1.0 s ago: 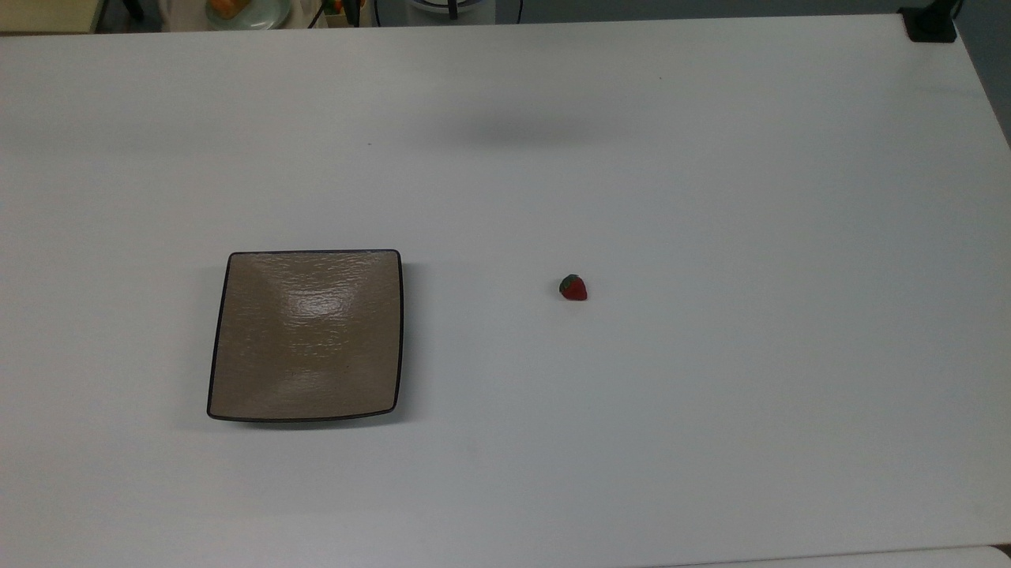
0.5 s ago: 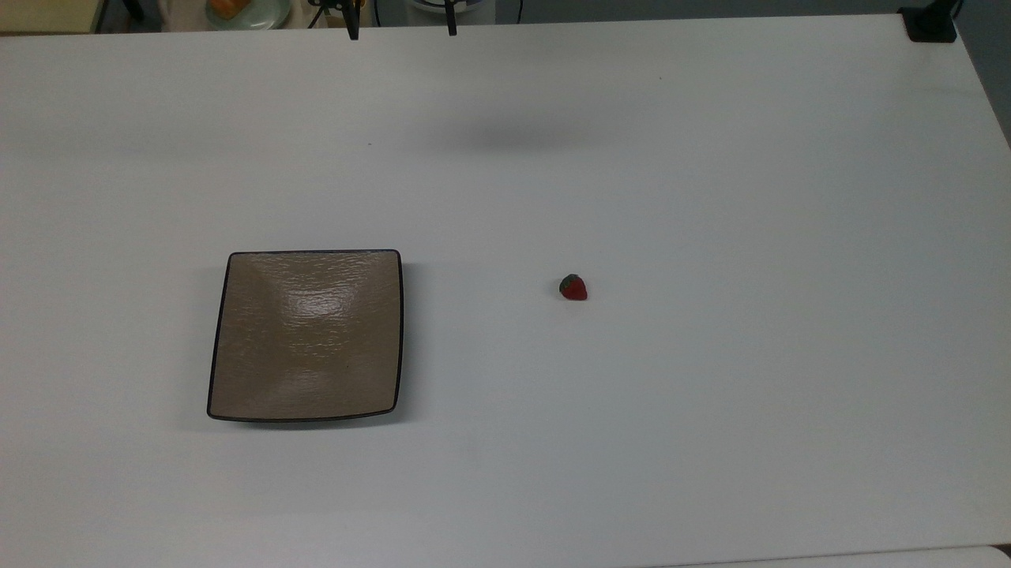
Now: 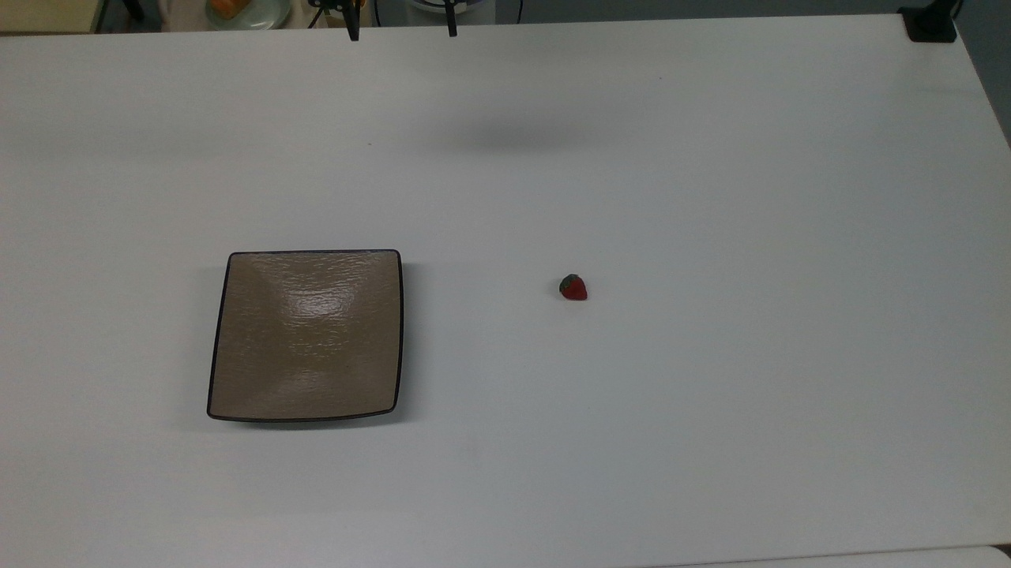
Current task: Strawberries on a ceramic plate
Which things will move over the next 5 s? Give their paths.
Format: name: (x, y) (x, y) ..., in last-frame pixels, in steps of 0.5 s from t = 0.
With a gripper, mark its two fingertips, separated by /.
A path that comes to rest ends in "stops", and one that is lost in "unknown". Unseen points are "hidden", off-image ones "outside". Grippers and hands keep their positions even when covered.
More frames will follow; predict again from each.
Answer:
red strawberry: (573, 287) (573, 287) (573, 287) (573, 287) (573, 287) (573, 287) (572, 288) (570, 289) (570, 289) (555, 231) (513, 134)
gripper: (359, 36)/(449, 32) (385, 83)/(471, 76) (455, 160)/(537, 147) (491, 212)/(567, 192) (523, 252)/(591, 230) (542, 287)/(606, 264) (544, 294)/(605, 271) (541, 299)/(592, 278) (555, 296)/(576, 288) (549, 254)/(571, 246) (495, 133)/(522, 127)

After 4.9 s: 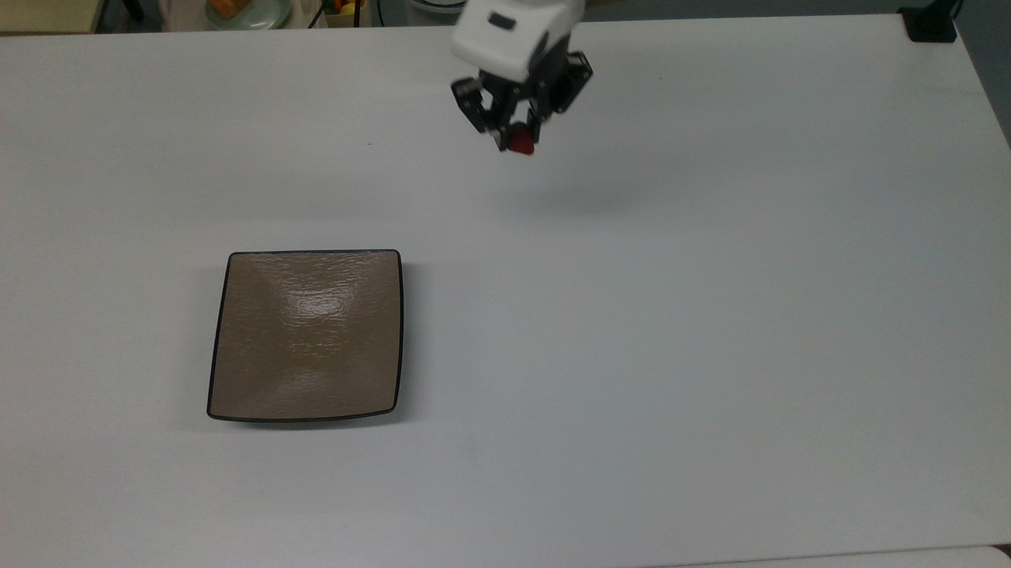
red strawberry: (520, 139) (450, 102) (347, 123) (288, 216) (298, 296) (314, 333) (326, 345) stops
gripper: (501, 143)/(528, 136) (436, 106)/(465, 102) (332, 126)/(362, 122) (267, 218)/(296, 216) (283, 305)/(311, 303) (296, 340)/(323, 337) (285, 346)/(344, 341) (265, 262)/(347, 254) (273, 88)/(361, 88) (361, 28)/(450, 31) (397, 33)/(485, 33)

